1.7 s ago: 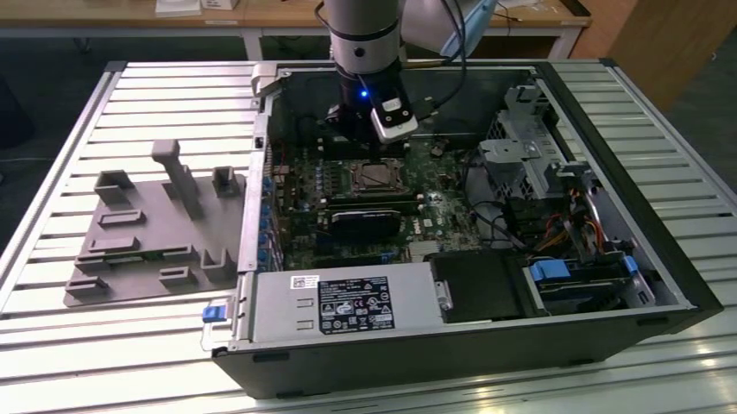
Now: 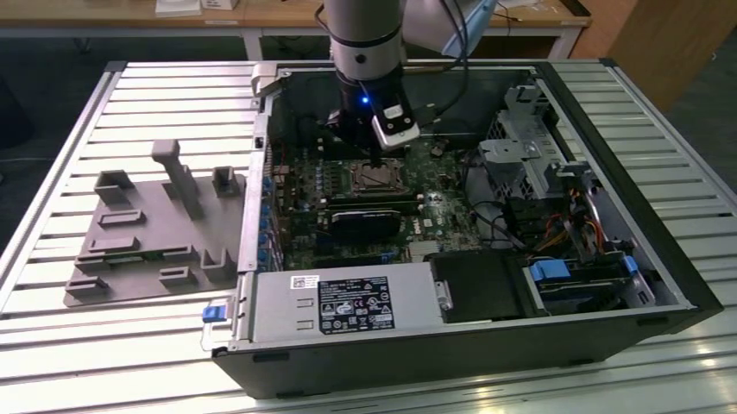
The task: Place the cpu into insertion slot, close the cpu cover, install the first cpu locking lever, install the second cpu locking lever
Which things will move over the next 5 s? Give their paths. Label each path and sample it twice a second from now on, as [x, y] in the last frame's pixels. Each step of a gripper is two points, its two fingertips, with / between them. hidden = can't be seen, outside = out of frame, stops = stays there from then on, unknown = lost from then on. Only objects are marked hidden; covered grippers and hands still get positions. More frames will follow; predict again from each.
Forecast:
gripper: [378, 170]/[378, 170] [379, 174]/[379, 174] [380, 179]/[379, 179] [380, 182]/[380, 182] [381, 184]/[380, 184] [381, 188]/[381, 188] [379, 190]/[378, 190] [374, 192]/[374, 192] [369, 191]/[369, 191] stops

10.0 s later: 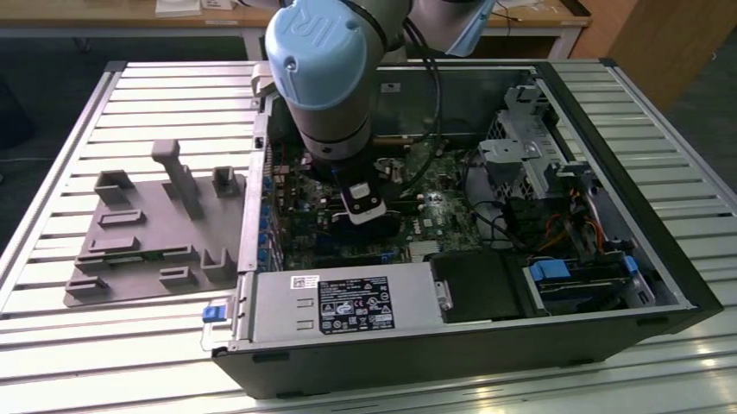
gripper: [354, 197]/[353, 197] [353, 197]/[353, 197] [353, 197]/[353, 197] [353, 197]/[353, 197] [353, 196]/[353, 196] [353, 193]/[353, 193] [353, 190]/[353, 190] [355, 194]/[355, 194] [359, 195]/[359, 195] [368, 194]/[368, 194] [373, 191]/[373, 191]

